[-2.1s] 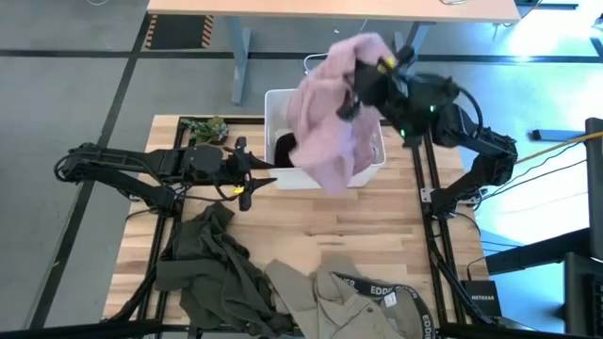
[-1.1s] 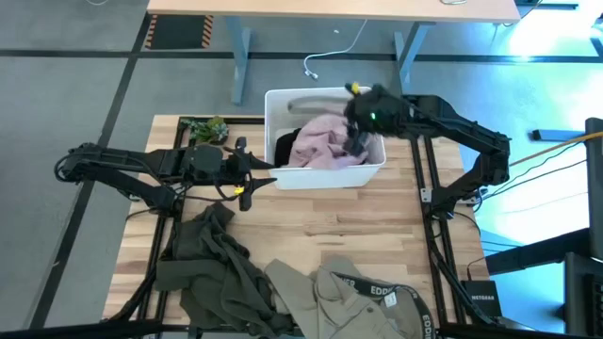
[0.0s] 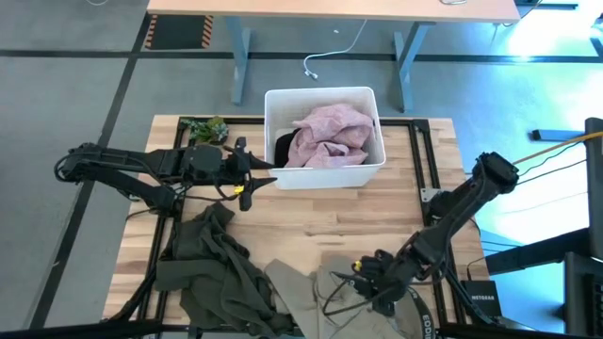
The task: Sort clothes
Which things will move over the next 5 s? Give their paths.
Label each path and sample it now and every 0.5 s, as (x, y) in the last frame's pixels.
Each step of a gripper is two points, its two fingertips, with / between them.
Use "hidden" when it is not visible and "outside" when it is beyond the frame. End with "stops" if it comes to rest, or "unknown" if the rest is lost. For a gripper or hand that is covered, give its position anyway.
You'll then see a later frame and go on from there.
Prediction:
khaki shorts: (349, 301) (349, 301) (349, 301) (345, 298) (318, 239) (322, 167) (322, 116) (323, 125) (327, 134) stops
robot's right gripper: (366, 299)/(367, 288) (357, 311)/(357, 300) (343, 294)/(343, 293) (335, 270)/(335, 269) (323, 210)/(323, 210) (320, 113)/(321, 112) outside (331, 74)/(331, 73) (317, 123)/(319, 121) (306, 107)/(314, 94) (286, 173)/(289, 157)

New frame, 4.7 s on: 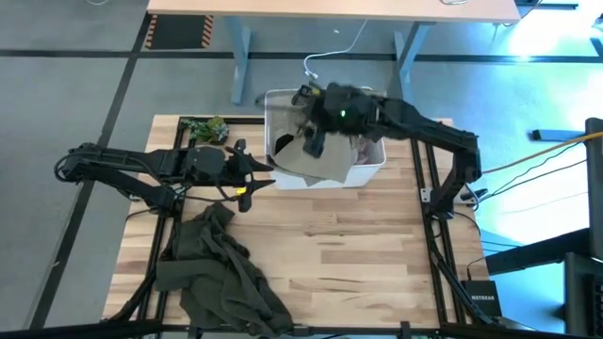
dark green sweater: (220, 276) (220, 276) (220, 276) (220, 276) (220, 275) (221, 272) (222, 269) (261, 252) (283, 242) (279, 243) (276, 241)
robot's right gripper: (297, 123)/(304, 108) (282, 217)/(283, 200) (269, 271)/(266, 255) (254, 281)/(254, 264) (253, 316)/(253, 299) (254, 301)/(258, 284) (276, 266)/(278, 260) (333, 231)/(333, 230) (315, 244)/(318, 238) (274, 251)/(280, 233) (280, 246)/(283, 237)

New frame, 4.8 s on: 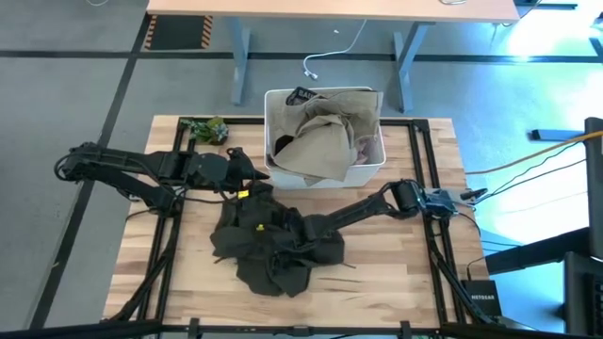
dark green sweater: (276, 242) (274, 239) (265, 229) (271, 192) (291, 128) (303, 104) (303, 128) (304, 131) (304, 129) (306, 128) (316, 129)
white plastic bin: (324, 137) (324, 137) (324, 137) (324, 137) (324, 137) (324, 137) (324, 137) (324, 137) (324, 137) (326, 138) (336, 140)
robot's left gripper: (269, 178)/(271, 187) (269, 177)/(271, 187) (272, 175)/(274, 185) (271, 172)/(273, 182) (236, 165)/(235, 176) (226, 163)/(225, 174) (226, 163)/(225, 174) (226, 164)/(226, 175) (227, 164)/(226, 175) (229, 167)/(228, 177) (232, 172)/(232, 182)
robot's right gripper: (276, 250)/(280, 234) (280, 241)/(280, 240) (261, 219)/(262, 217) (275, 178)/(276, 176) (299, 102)/(301, 100) (364, 27)/(367, 26) (317, 85)/(319, 84) (313, 105)/(322, 101) (283, 105)/(297, 91) (254, 125)/(262, 111) (258, 130)/(262, 118)

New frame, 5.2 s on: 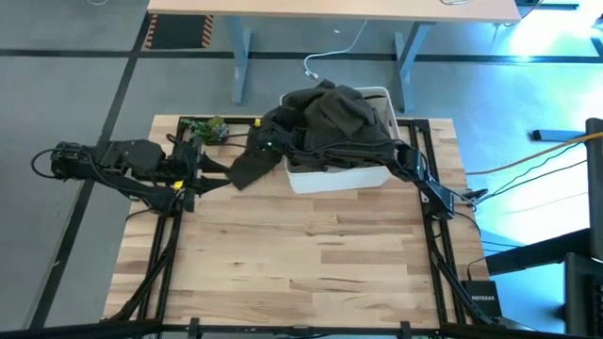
dark green sweater: (319, 130) (324, 129) (324, 119) (336, 116) (346, 114) (345, 119) stops
robot's right gripper: (269, 130)/(272, 120) (276, 116)/(276, 115) (290, 75)/(290, 75) (347, 49)/(348, 49) (366, 59)/(366, 58) (333, 116)/(333, 116) (314, 138)/(320, 133) (305, 161)/(311, 150) (309, 182)/(310, 178) (331, 199)/(331, 195) (361, 190)/(360, 186)

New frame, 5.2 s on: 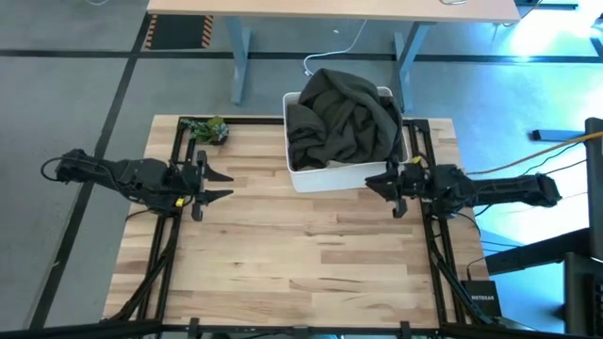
robot's left gripper: (235, 181)/(234, 191) (234, 181)/(233, 191) (228, 179)/(227, 189) (227, 178)/(226, 188) (227, 176)/(227, 186) (227, 176)/(226, 186) (233, 195)/(231, 205) (236, 184)/(235, 193) stops
robot's right gripper: (365, 182)/(365, 178) (367, 188)/(366, 184) (376, 191)/(375, 187) (392, 209)/(389, 204) (372, 193)/(372, 189) (373, 190)/(372, 186) (373, 194)/(372, 190) stops

